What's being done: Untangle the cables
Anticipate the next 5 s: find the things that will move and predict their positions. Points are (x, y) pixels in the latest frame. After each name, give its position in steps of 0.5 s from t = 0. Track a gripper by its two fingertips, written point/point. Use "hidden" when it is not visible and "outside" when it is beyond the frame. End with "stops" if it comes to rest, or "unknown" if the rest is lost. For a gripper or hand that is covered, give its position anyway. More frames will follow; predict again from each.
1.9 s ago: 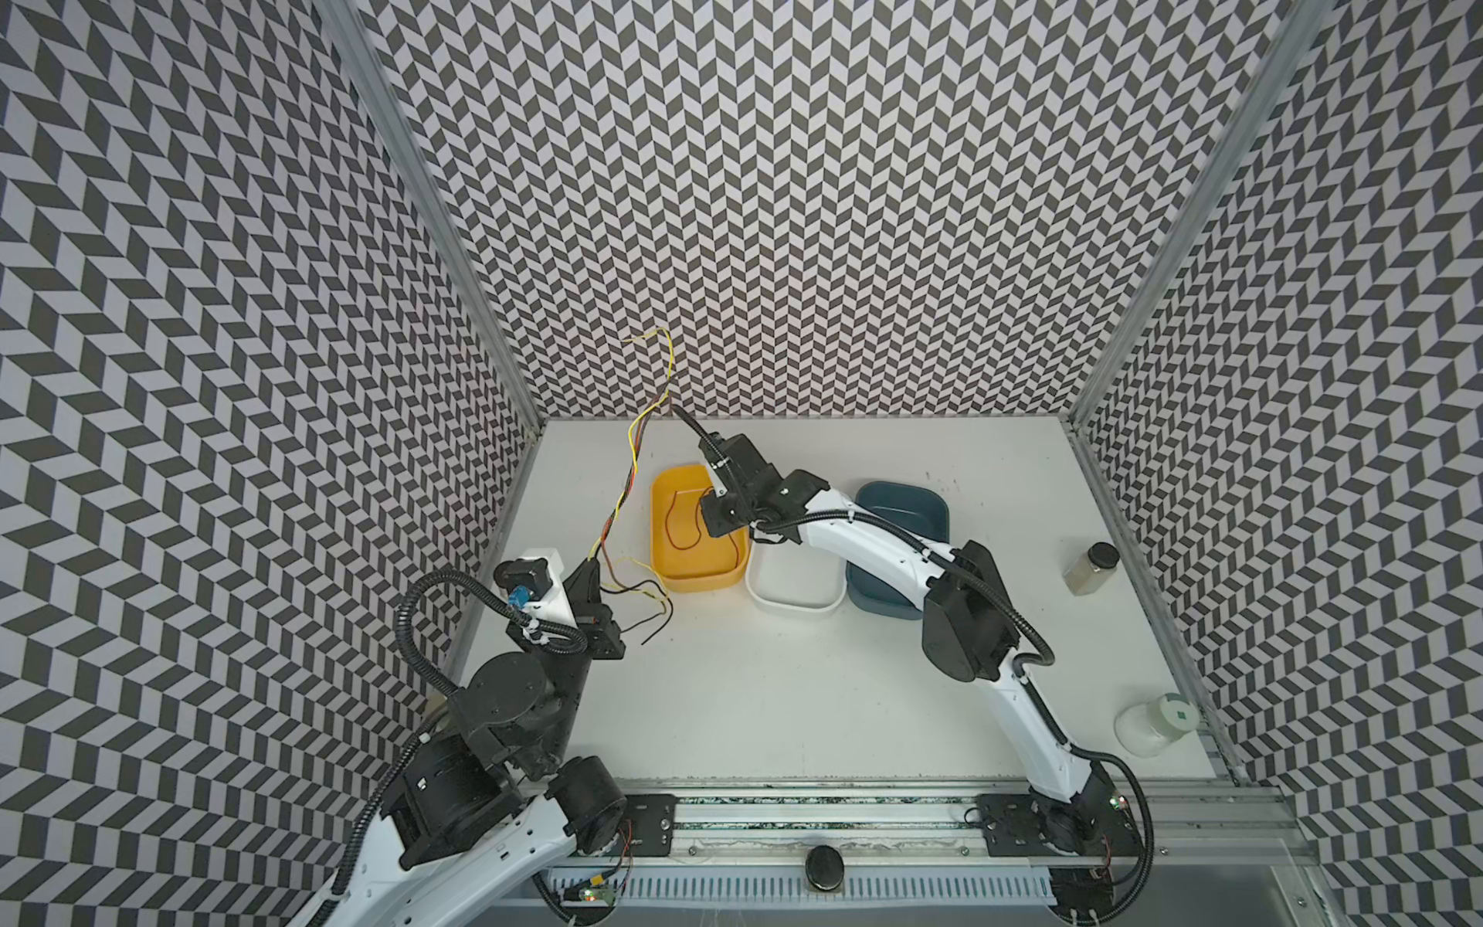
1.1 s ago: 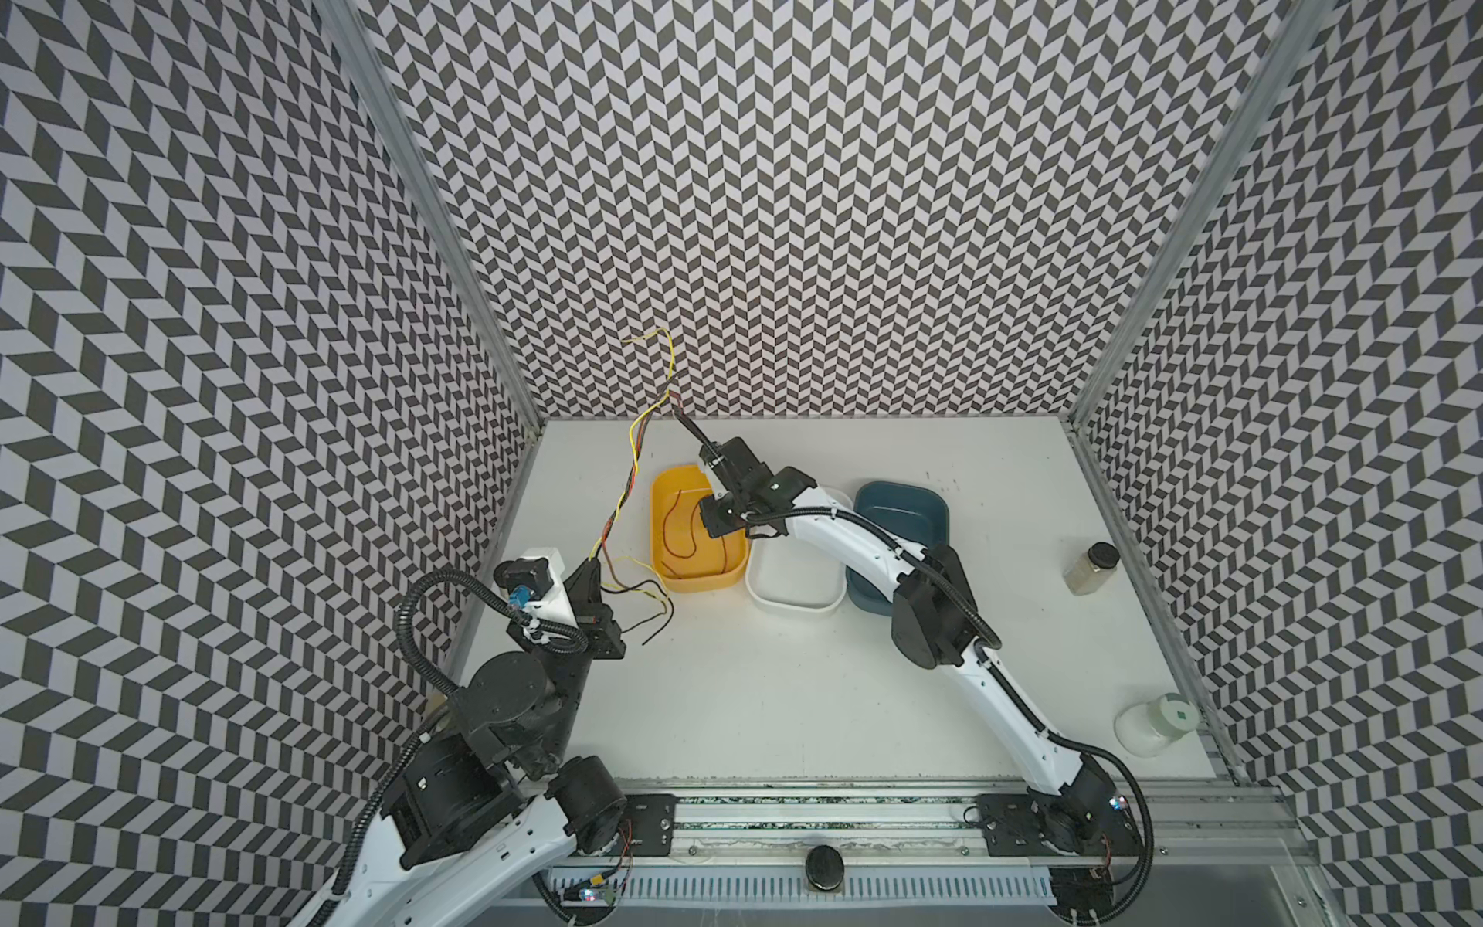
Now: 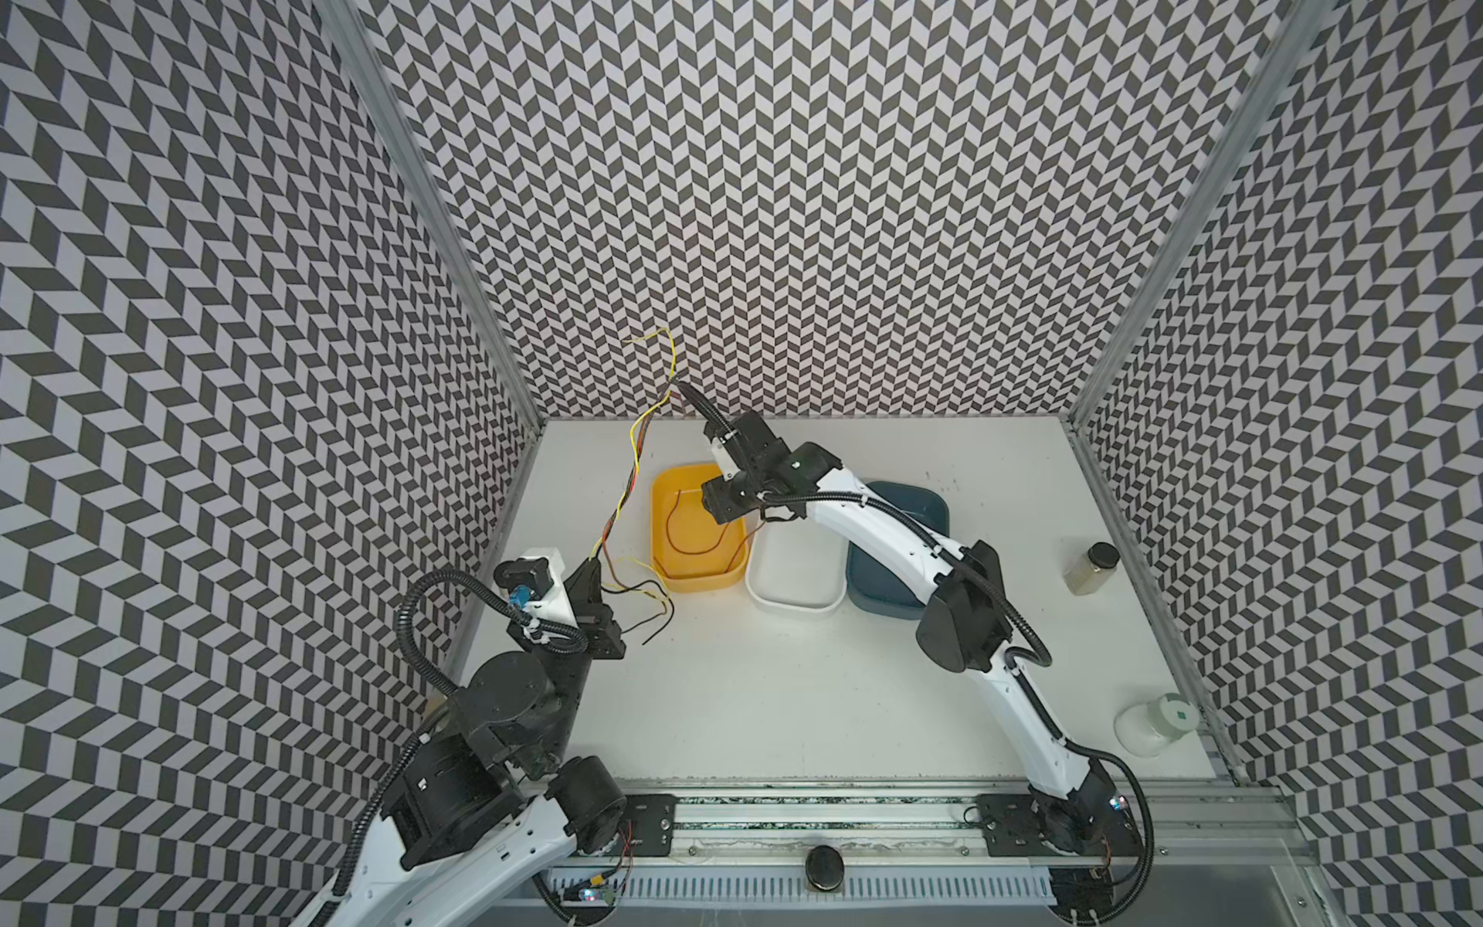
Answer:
red cable: (630, 498) (630, 498) (630, 498) (630, 498) (630, 498) (630, 498) (630, 498) (630, 498) (640, 502) (671, 511) (780, 548)
yellow cable: (637, 468) (637, 468) (637, 468) (637, 468) (637, 468) (637, 468) (637, 468) (637, 468) (647, 472) (678, 483) (794, 531)
black cable: (635, 514) (635, 514) (635, 514) (635, 514) (635, 514) (635, 514) (635, 514) (635, 514) (643, 517) (674, 525) (789, 555)
left gripper: (593, 559)/(600, 561) (593, 559)/(600, 561) (593, 559)/(600, 561) (593, 559)/(600, 561) (593, 559)/(600, 561) (593, 559)/(600, 561) (593, 559)/(600, 561) (593, 559)/(600, 561) (601, 559)/(608, 561) (626, 560)/(633, 563) (724, 571)/(729, 576)
right gripper: (709, 510)/(714, 514) (727, 512)/(732, 516) (745, 513)/(749, 518) (753, 514)/(758, 519) (740, 508)/(745, 513) (728, 501)/(732, 508) (717, 511)/(725, 524) (707, 522)/(717, 541) (714, 506)/(726, 528) (745, 487)/(763, 515) (816, 540)/(843, 573)

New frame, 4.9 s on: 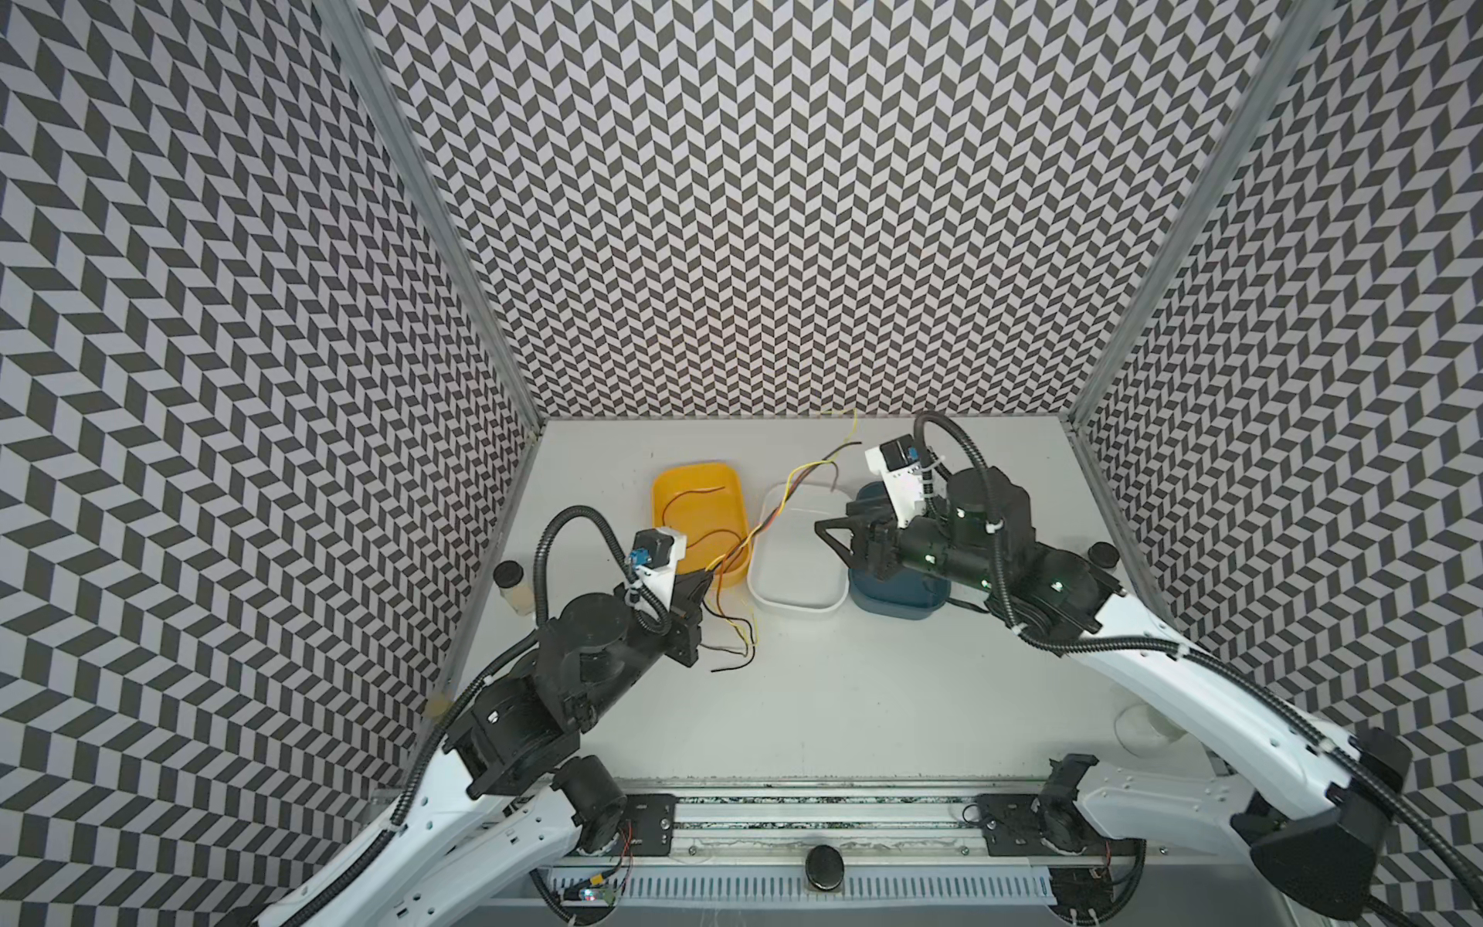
red cable: (762, 545) (853, 563) (847, 564) (842, 565) (839, 565) (839, 562) (847, 559) (867, 549) (907, 534) (980, 514) (937, 526)
yellow cable: (774, 526) (874, 552) (868, 550) (863, 548) (859, 545) (856, 540) (856, 542) (849, 560) (833, 565) (812, 548) (735, 500)
black cable: (772, 552) (860, 570) (857, 569) (854, 568) (852, 566) (851, 563) (852, 565) (846, 581) (825, 586) (790, 573) (729, 532)
left gripper: (707, 570)/(711, 575) (795, 575)/(797, 579) (796, 574)/(798, 578) (797, 573)/(799, 578) (796, 572)/(798, 577) (792, 571)/(795, 575) (789, 569)/(791, 574) (783, 569)/(787, 575) (771, 573)/(776, 580) (752, 581)/(757, 588) (678, 550)/(685, 555)
right gripper: (813, 524)/(843, 561) (827, 605)/(843, 623) (817, 596)/(827, 614) (806, 587)/(810, 606) (798, 581)/(798, 597) (793, 580)/(795, 590) (809, 576)/(811, 583) (862, 550)/(864, 557) (916, 516)/(917, 523) (965, 484)/(963, 491) (947, 488)/(944, 495)

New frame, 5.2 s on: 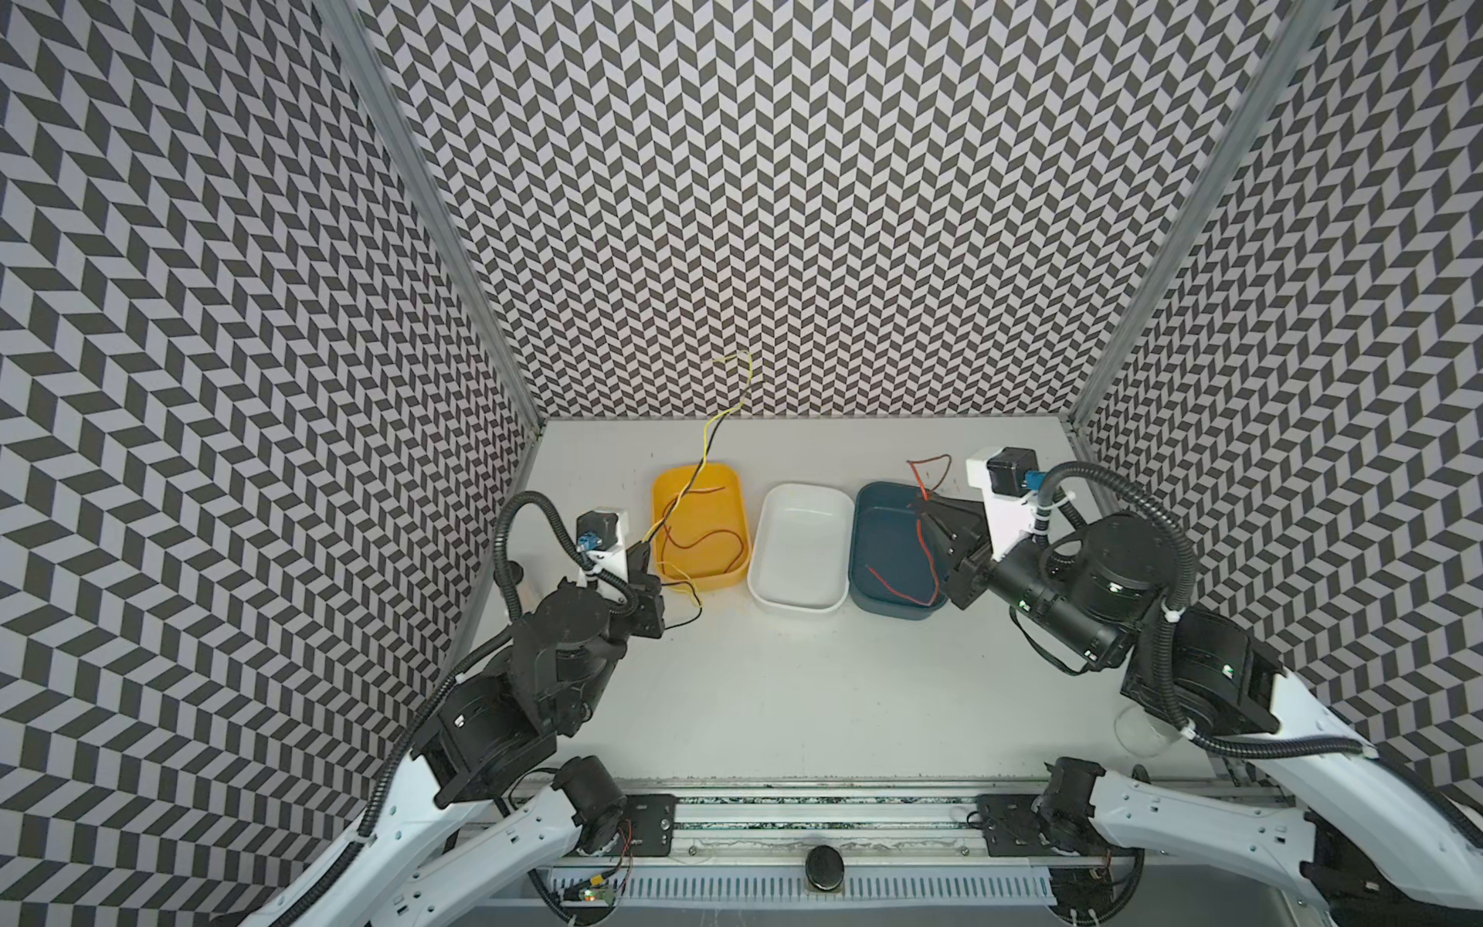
red cable: (918, 533) (881, 524) (804, 496) (737, 496) (717, 512) (700, 528) stops
yellow cable: (695, 482) (646, 466) (626, 461) (600, 457) (602, 457) (605, 457) (607, 454) (609, 454) (609, 454) (610, 454) (632, 460)
black cable: (690, 519) (644, 512) (628, 512) (612, 510) (613, 510) (614, 510) (616, 510) (619, 510) (619, 510) (619, 510) (639, 513)
left gripper: (642, 542)/(649, 545) (602, 552)/(609, 554) (589, 552)/(596, 554) (572, 554)/(579, 556) (574, 552)/(581, 555) (577, 552)/(584, 554) (579, 552)/(586, 554) (582, 552)/(589, 554) (582, 552)/(589, 554) (582, 552)/(589, 554) (599, 552)/(606, 555)
right gripper: (925, 496)/(922, 503) (883, 494)/(881, 501) (790, 461)/(788, 468) (721, 454)/(718, 461) (696, 475)/(694, 481) (684, 503)/(681, 510) (688, 514)/(688, 521) (688, 528)/(690, 535) (687, 527)/(692, 539) (687, 520)/(697, 544) (699, 490)/(714, 518)

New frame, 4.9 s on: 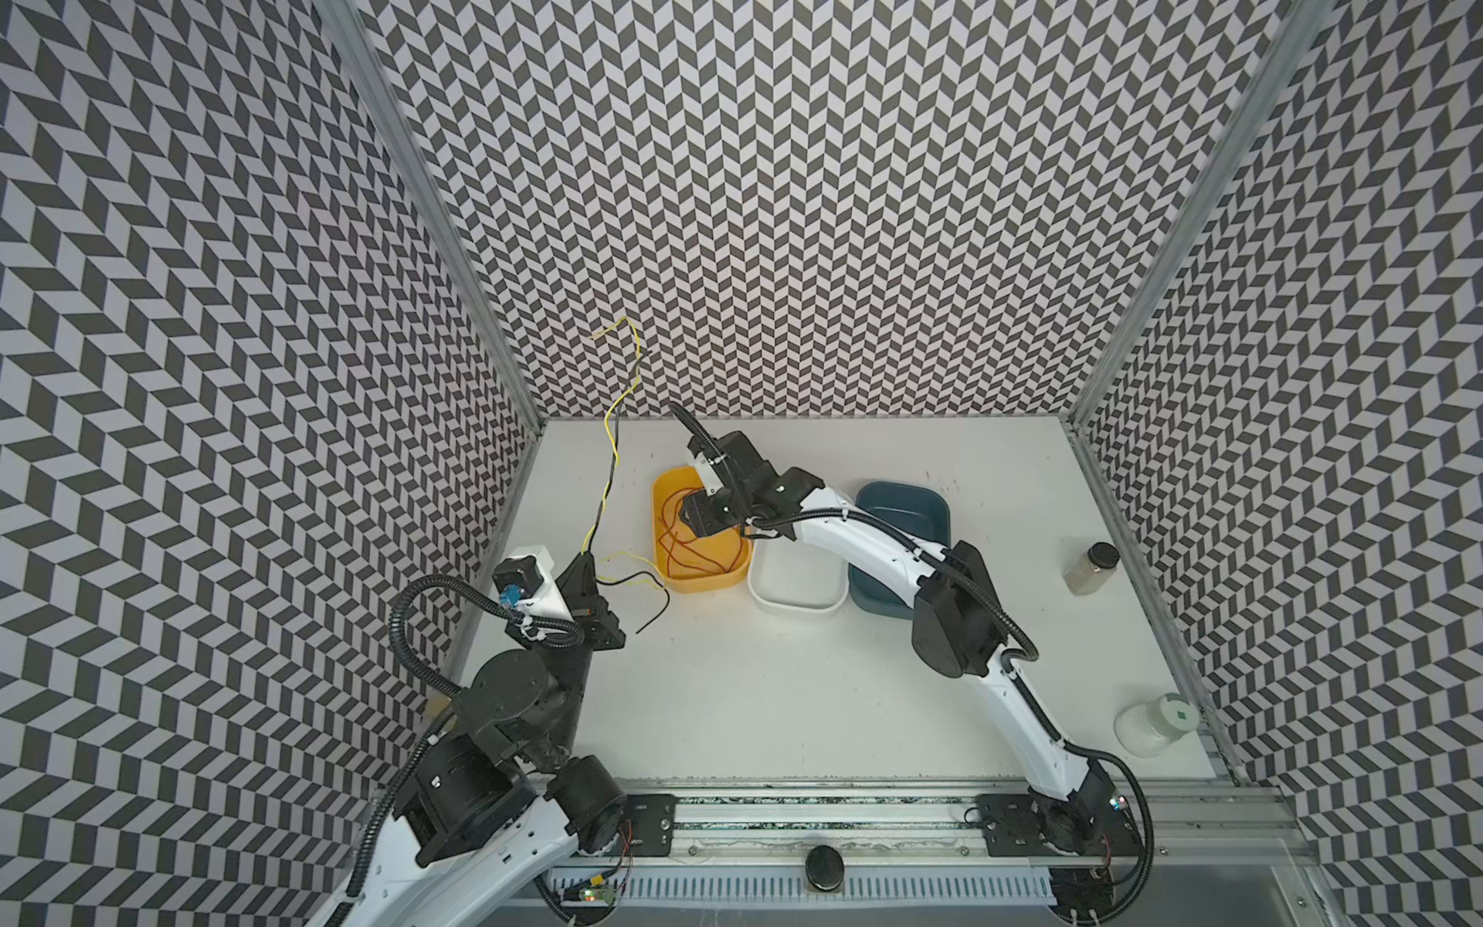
yellow cable: (612, 454) (714, 482) (755, 503) (796, 525) (819, 538) (819, 539) (837, 524) (838, 527) (823, 547) stops
black cable: (621, 510) (711, 524) (749, 539) (786, 554) (809, 563) (811, 568) (817, 565) (819, 570) (818, 579) stops
left gripper: (584, 552)/(591, 554) (660, 556)/(667, 561) (690, 568)/(696, 572) (719, 579)/(724, 584) (738, 586)/(743, 591) (745, 587)/(751, 593) (759, 559)/(789, 590) (784, 535)/(817, 580) (811, 526)/(827, 568) (818, 535)/(827, 559) (827, 542)/(830, 549)
right gripper: (681, 505)/(693, 531) (769, 431)/(797, 466) (795, 460)/(808, 488) (821, 488)/(819, 510) (835, 502)/(826, 519) (825, 501)/(823, 510) (825, 509)/(824, 517) (820, 527)/(820, 534) (813, 547)/(813, 554) (811, 554)/(811, 561) (809, 559)/(809, 565)

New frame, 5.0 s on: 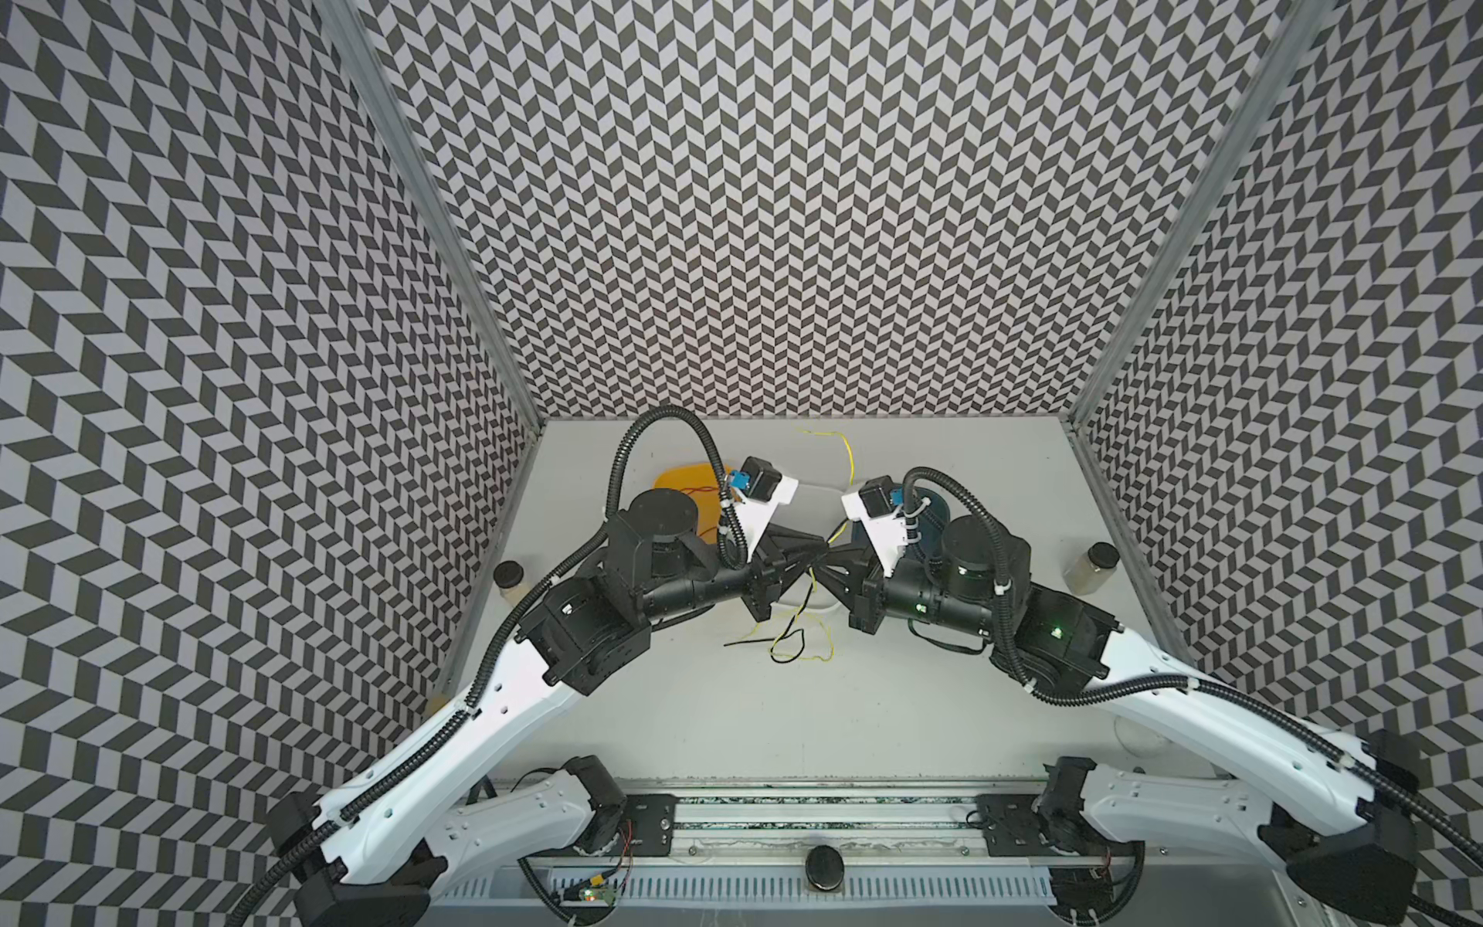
yellow cable: (813, 545) (809, 552) (806, 559) (805, 565) (804, 570) (804, 568) (804, 553) (806, 531) (799, 521) (790, 516) (639, 509)
black cable: (811, 579) (807, 591) (804, 600) (804, 604) (804, 607) (804, 601) (806, 600) (847, 576) (902, 540) (957, 503) (991, 500)
left gripper: (827, 542)/(830, 549) (790, 512)/(814, 536) (767, 459)/(809, 489) (802, 459)/(833, 476) (830, 457)/(841, 466) (831, 466)/(839, 474) (828, 472)/(830, 479) (788, 473)/(790, 480) (706, 495)/(710, 503) (616, 523)/(622, 532) (392, 523)/(406, 530)
right gripper: (809, 559)/(809, 565) (806, 563)/(806, 570) (802, 572)/(802, 579) (798, 579)/(798, 586) (797, 584)/(797, 591) (799, 584)/(799, 591) (798, 584)/(798, 591) (823, 562)/(821, 569) (885, 534)/(883, 542) (955, 506)/(952, 515) (995, 519)/(992, 528)

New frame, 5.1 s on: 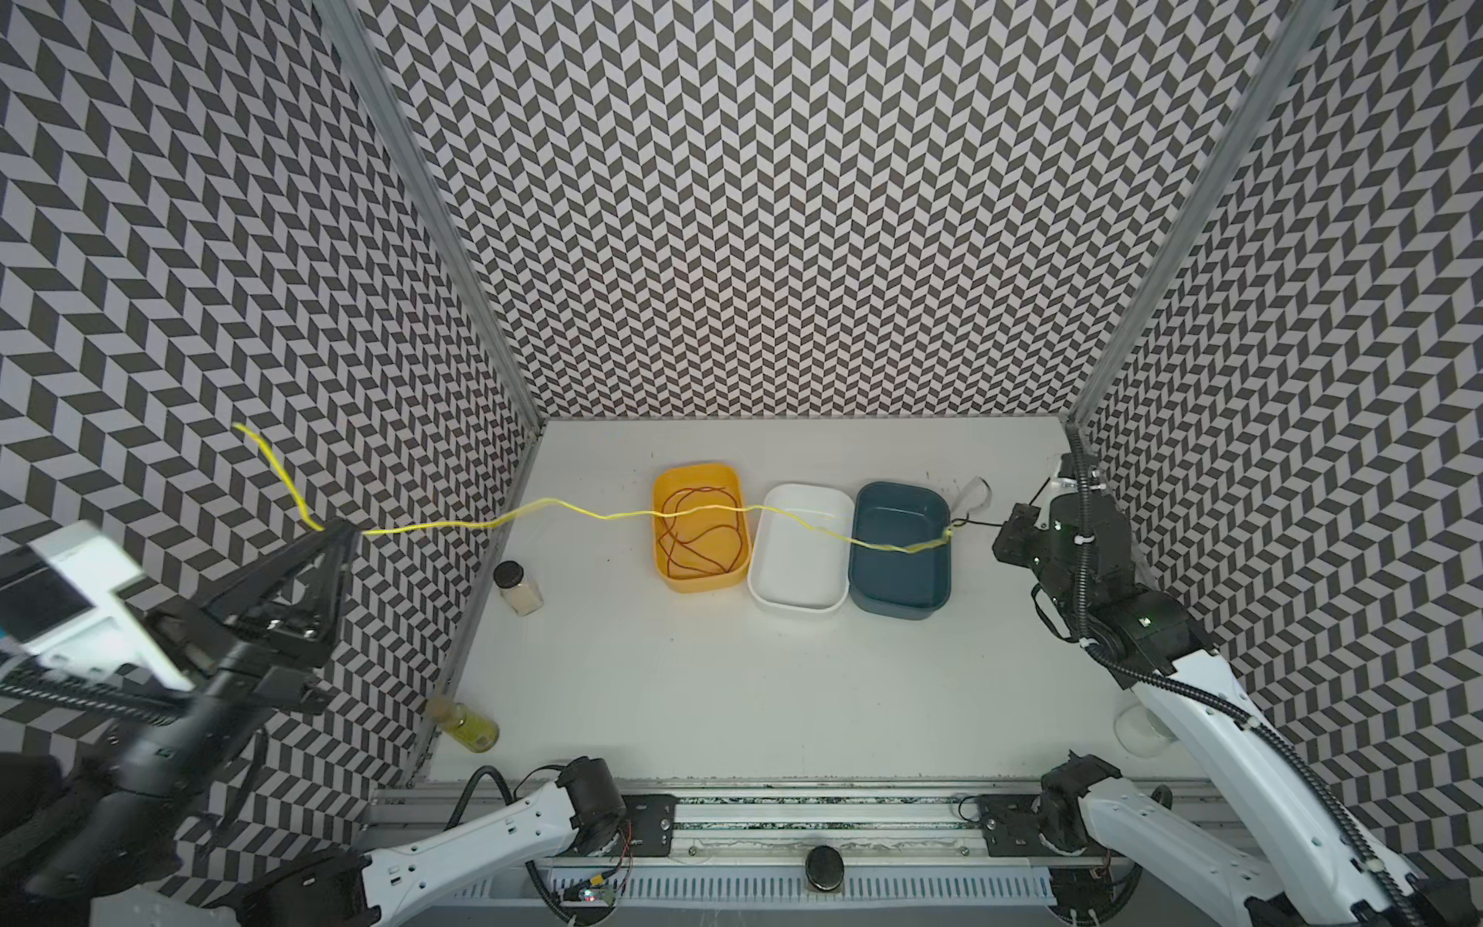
yellow cable: (602, 508) (436, 424) (549, 452) (594, 459) (587, 461) (573, 464) (559, 468) (556, 465) (556, 461) (579, 468) (598, 473)
black cable: (996, 501) (969, 538) (926, 503) (848, 505) (823, 509) (816, 512) (808, 514) (800, 526) (793, 540) stops
left gripper: (341, 521)/(357, 528) (366, 475)/(380, 482) (480, 481)/(492, 488) (495, 486)/(507, 491) (481, 490)/(494, 495) (469, 494)/(482, 500) (457, 497)/(470, 504) (458, 496)/(472, 503) (463, 494)/(477, 501) (482, 491)/(494, 498) (501, 496)/(512, 503)
right gripper: (1001, 524)/(999, 533) (1010, 540)/(1008, 547) (946, 443)/(942, 450) (878, 401)/(874, 408) (849, 411)/(845, 419) (830, 430)/(828, 438) (810, 448)/(810, 457) (798, 491)/(799, 499) (788, 540)/(790, 547) (758, 526)/(760, 533) (786, 528)/(788, 535)

